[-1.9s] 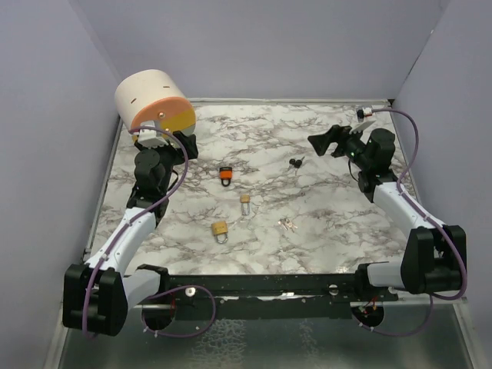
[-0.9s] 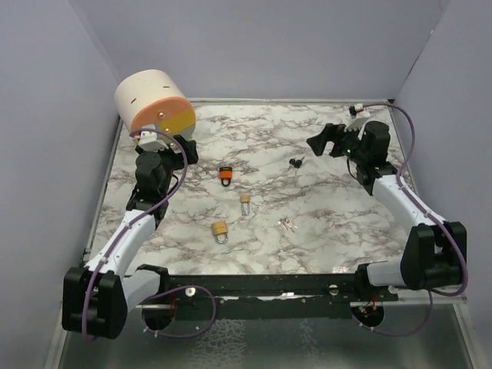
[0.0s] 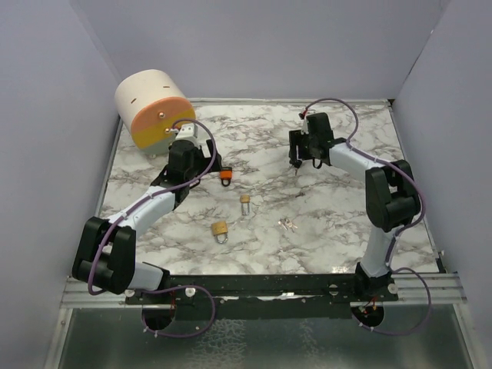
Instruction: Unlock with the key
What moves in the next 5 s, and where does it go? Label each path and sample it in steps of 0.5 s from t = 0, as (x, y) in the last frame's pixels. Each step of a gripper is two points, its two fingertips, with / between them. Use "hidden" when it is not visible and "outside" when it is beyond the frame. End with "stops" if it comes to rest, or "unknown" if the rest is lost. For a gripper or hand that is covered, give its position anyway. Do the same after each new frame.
black-headed keys: (297, 163) (296, 164) (295, 165) (296, 161) (291, 156) (284, 153) (279, 155) stops
robot's left gripper: (196, 159)/(220, 157) (196, 159)/(220, 156) (196, 159)/(220, 156) (201, 159)/(226, 158) (237, 156)/(258, 160) (255, 155)/(271, 162) (270, 155)/(278, 166) (273, 154)/(279, 163) (265, 156)/(273, 165) (266, 153)/(275, 162) (270, 150)/(279, 159)
robot's right gripper: (290, 154)/(306, 152) (291, 155)/(301, 153) (293, 159)/(296, 158) (294, 160)/(295, 160) (289, 144)/(290, 144) (282, 145)/(283, 144) (277, 146)/(277, 146) stops

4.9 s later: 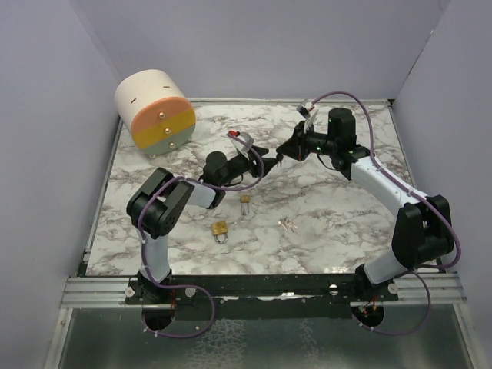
black-headed keys: (279, 157) (280, 157) (280, 157) (279, 156) (276, 156) (268, 150) hidden hidden hidden hidden (285, 155)
robot's left gripper: (269, 150)/(278, 159) (274, 156)/(283, 165) (275, 155)/(282, 163) (280, 155)/(281, 155) (276, 160)/(276, 160) (265, 153)/(265, 153) (261, 150)/(261, 150) (269, 150)/(269, 150) (270, 150)/(270, 151) (269, 148)/(271, 150) (234, 158)/(247, 167)
robot's right gripper: (277, 149)/(277, 149) (277, 149)/(277, 149) (277, 149)/(277, 148) (277, 148)/(277, 147) (277, 149)/(278, 149) (277, 151)/(280, 148) (275, 144)/(285, 141) (273, 141)/(280, 142) (272, 146)/(277, 147) (276, 149)/(276, 150) (283, 148)/(284, 148)

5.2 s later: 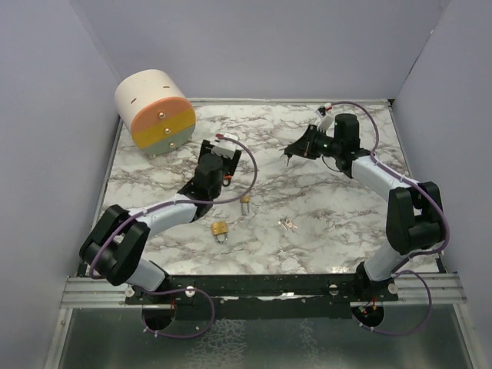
orange and black padlock: (225, 176) (225, 176) (225, 176) hidden hidden hidden hidden (259, 175) stops
black-headed keys: (288, 156) (286, 163) (285, 163) (285, 162) (286, 163) (288, 165) (288, 166) (283, 167) (280, 169) (278, 171) (276, 173)
robot's left gripper: (214, 148)/(232, 154) (219, 155)/(237, 159) (216, 169)/(239, 169) (218, 174)/(240, 176) (222, 173)/(232, 174) (230, 173)/(239, 177) (256, 165)/(261, 174) (262, 167)/(265, 178) stops
robot's right gripper: (286, 150)/(287, 150) (284, 158)/(285, 158) (284, 159)/(285, 159) (284, 157)/(285, 157) (285, 157)/(286, 157) (286, 160)/(287, 159) (286, 162)/(287, 161) (282, 163)/(283, 163) (275, 169)/(276, 168) stops

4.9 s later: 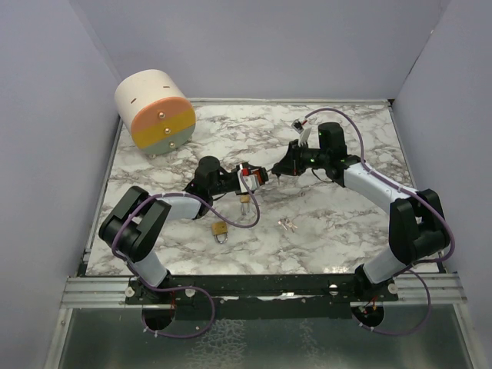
black-headed keys: (276, 173) (275, 173) (274, 172) (275, 170) (274, 166) (273, 163) (271, 160) stops
robot's left gripper: (263, 170)/(265, 181) (263, 169)/(266, 181) (264, 167)/(267, 179) (266, 164)/(270, 175) (269, 163)/(274, 174) (263, 163)/(270, 173) (263, 163)/(269, 173) (262, 163)/(269, 173) (263, 165)/(270, 174) (266, 161)/(273, 170) (267, 159)/(273, 169)
robot's right gripper: (273, 169)/(274, 169) (271, 170)/(272, 170) (271, 169)/(272, 169) (272, 166)/(273, 166) (267, 162)/(275, 159) (275, 147)/(283, 144) (274, 149)/(278, 148) (272, 154)/(275, 154) stops

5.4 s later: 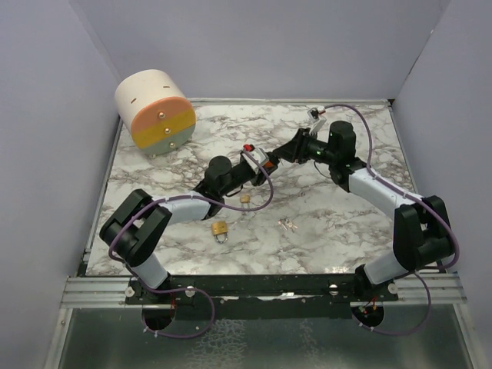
orange and black padlock: (268, 166) (268, 166) hidden hidden hidden (269, 155) (272, 153) (273, 153) (241, 153) (224, 161) (224, 162)
robot's left gripper: (270, 156)/(277, 165) (270, 158)/(277, 167) (271, 152)/(280, 160) (272, 154)/(282, 160) (263, 156)/(273, 161) (258, 140)/(269, 140) (268, 139)/(279, 139) (270, 139)/(281, 138) (243, 138)/(254, 137) (217, 156)/(227, 155) (220, 156)/(230, 156)
robot's right gripper: (273, 152)/(277, 151) (272, 150)/(275, 150) (274, 144)/(274, 144) (275, 145)/(275, 145) (299, 131)/(306, 138) (288, 149)/(298, 152) (279, 156)/(290, 159) (269, 160)/(279, 163) (286, 158)/(296, 163) (292, 149)/(303, 150) (292, 150)/(303, 150)

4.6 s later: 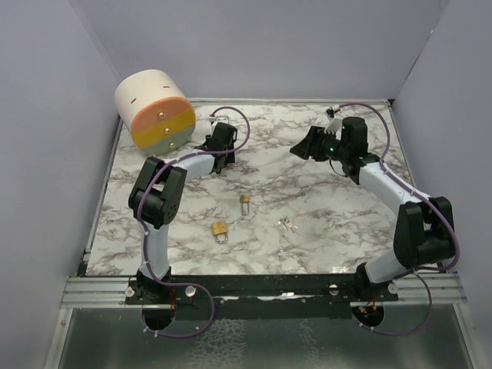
small silver key: (301, 194) (301, 194) (301, 194) (301, 194) (301, 194) (301, 194) (301, 194) (300, 190) (296, 181) (292, 172) (288, 167)
robot's left gripper: (217, 157)/(228, 156) (220, 156)/(231, 156) (216, 155)/(238, 155) (212, 148)/(236, 146) (225, 168)/(250, 168) (225, 170)/(250, 170) (226, 170)/(251, 170) (226, 171)/(251, 170) (232, 173)/(255, 173) (250, 168)/(270, 171) (268, 168)/(281, 169)
robot's right gripper: (292, 149)/(303, 150) (292, 150)/(303, 150) (291, 150)/(302, 151) (282, 158)/(296, 158) (294, 190)/(307, 191) (300, 194)/(309, 195) (299, 194)/(307, 195) (300, 192)/(304, 192) (301, 190)/(302, 190) (296, 169)/(297, 169) (291, 165)/(292, 165)

